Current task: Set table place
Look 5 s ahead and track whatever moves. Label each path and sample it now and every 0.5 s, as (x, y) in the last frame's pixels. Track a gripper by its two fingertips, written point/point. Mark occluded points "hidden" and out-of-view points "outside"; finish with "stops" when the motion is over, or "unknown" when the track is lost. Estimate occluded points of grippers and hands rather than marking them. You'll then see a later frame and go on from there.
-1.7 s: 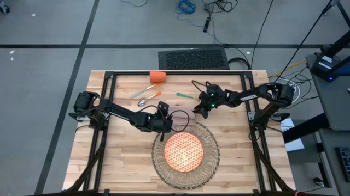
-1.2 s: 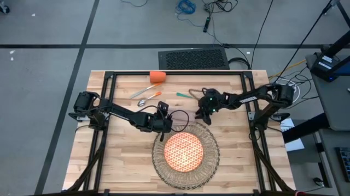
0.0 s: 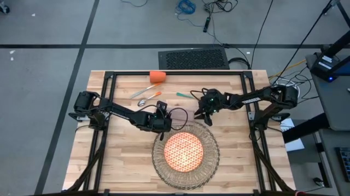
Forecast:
green-handled fork: (190, 97) (190, 97) (190, 97) (190, 97) (190, 97) (190, 97) (190, 97) (190, 97) (185, 92) (183, 90) (183, 90)
robot's left gripper: (167, 111)/(166, 113) (168, 111)/(167, 113) (168, 112)/(168, 115) (163, 111)/(163, 114) (161, 109)/(160, 112) (161, 104)/(161, 109) (160, 107)/(160, 112) (159, 108)/(159, 114) (160, 115)/(159, 118) (159, 115)/(159, 115) (159, 118)/(159, 118)
robot's right gripper: (194, 118)/(194, 115) (192, 117)/(192, 113) (193, 123)/(192, 120) (193, 125)/(193, 121) (192, 120)/(191, 116) (193, 113)/(194, 109) (192, 114)/(194, 111) (192, 115)/(195, 111) (184, 118)/(185, 115) (184, 113)/(184, 113) (181, 107)/(181, 107)

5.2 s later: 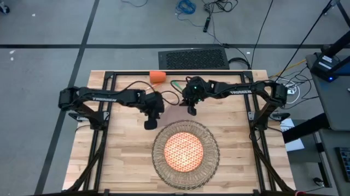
pink folded napkin: (171, 116) (170, 118) (163, 124) (156, 135) (150, 142) (148, 146) (146, 146) (146, 146) (145, 146) (143, 145) (142, 143)
robot's left gripper: (159, 118)/(159, 118) (159, 125)/(159, 125) (156, 128)/(156, 128) (149, 141)/(149, 141) (143, 151)/(143, 151) (140, 158)/(141, 158) (138, 159)/(138, 159) (137, 156)/(139, 158) (128, 153)/(132, 157) stops
robot's right gripper: (179, 104)/(179, 104) (176, 106)/(176, 106) (168, 110)/(168, 110) (158, 117)/(158, 117) (152, 125)/(152, 125) (146, 128)/(146, 128) (144, 129)/(144, 129) (144, 130)/(144, 128) (146, 130)/(145, 129) (143, 129)/(142, 126) (143, 126)/(141, 119)

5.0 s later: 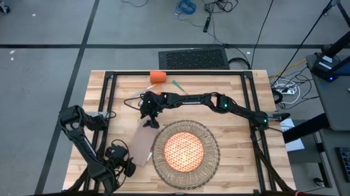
robot's left gripper: (127, 153)/(132, 157) (127, 155)/(132, 159) (126, 151)/(131, 155) (132, 155)/(136, 159) (134, 158)/(134, 158) (136, 161)/(136, 161) (137, 161)/(137, 161) (139, 160)/(139, 160) (136, 157)/(136, 157) (129, 138)/(131, 140) (128, 134)/(133, 139)
robot's right gripper: (143, 126)/(141, 119) (143, 128)/(141, 121) (145, 137)/(144, 132) (150, 134)/(149, 133) (150, 131)/(150, 131) (152, 130)/(152, 130) (151, 128)/(151, 128) (149, 127)/(149, 127) (146, 125)/(146, 125) (168, 103)/(168, 103) (182, 95)/(182, 91)

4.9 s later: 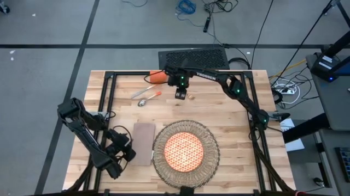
green-handled fork: (183, 90) (183, 90) (183, 90) (183, 90) (179, 94) (174, 102) (162, 128) (155, 137) (151, 140) stops
robot's left gripper: (127, 134)/(132, 138) (130, 134)/(134, 139) (130, 135)/(135, 140) (132, 136)/(136, 141) (133, 137)/(137, 143) (129, 137)/(133, 143) (119, 129)/(122, 135) (120, 130)/(123, 136) (123, 137)/(125, 142) (131, 142)/(133, 145) (142, 140)/(144, 142)
robot's right gripper: (181, 94)/(182, 91) (184, 92)/(186, 88) (186, 97)/(188, 93) (183, 94)/(184, 92) (185, 93)/(185, 93) (176, 103)/(176, 103) (165, 126)/(165, 126) (157, 135)/(157, 135) (153, 139)/(153, 139) (152, 136)/(152, 136) (151, 135)/(151, 135)

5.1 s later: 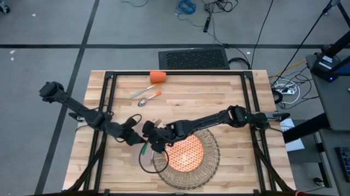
green-handled fork: (151, 137) (151, 137) (152, 136) (153, 133) (147, 133) (143, 136) (142, 138) (142, 142) (143, 145) stops
robot's left gripper: (143, 140)/(145, 142) (150, 142)/(151, 143) (151, 140)/(151, 141) (151, 138)/(151, 138) (148, 137)/(148, 137) (144, 140)/(144, 140) (142, 143)/(142, 143) (142, 146)/(142, 146) (144, 148)/(144, 148) (143, 148)/(144, 148) (139, 148)/(142, 148)
robot's right gripper: (151, 134)/(151, 134) (152, 134)/(152, 134) (152, 133)/(152, 133) (155, 127)/(153, 125) (161, 126)/(159, 122) (165, 123)/(163, 119) (167, 122)/(165, 118) (170, 129)/(167, 125) (173, 130)/(170, 126) (173, 133)/(170, 129) (173, 134)/(171, 131)

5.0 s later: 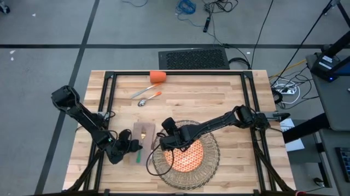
robot's left gripper: (139, 148)/(142, 148) (138, 142)/(140, 143) (129, 138)/(131, 141) (129, 147)/(129, 147) (131, 150)/(131, 150) (133, 154)/(133, 154) (136, 154)/(136, 154) (140, 150)/(140, 150) (136, 137)/(136, 137) (134, 132)/(134, 132) (135, 132)/(135, 132)
robot's right gripper: (173, 134)/(171, 131) (173, 135)/(171, 131) (166, 143)/(164, 139) (151, 154)/(150, 153) (145, 150)/(145, 150) (146, 150)/(146, 150) (146, 150)/(146, 150) (153, 144)/(153, 144) (184, 127)/(184, 127) (201, 129)/(201, 129) (204, 135)/(204, 135)

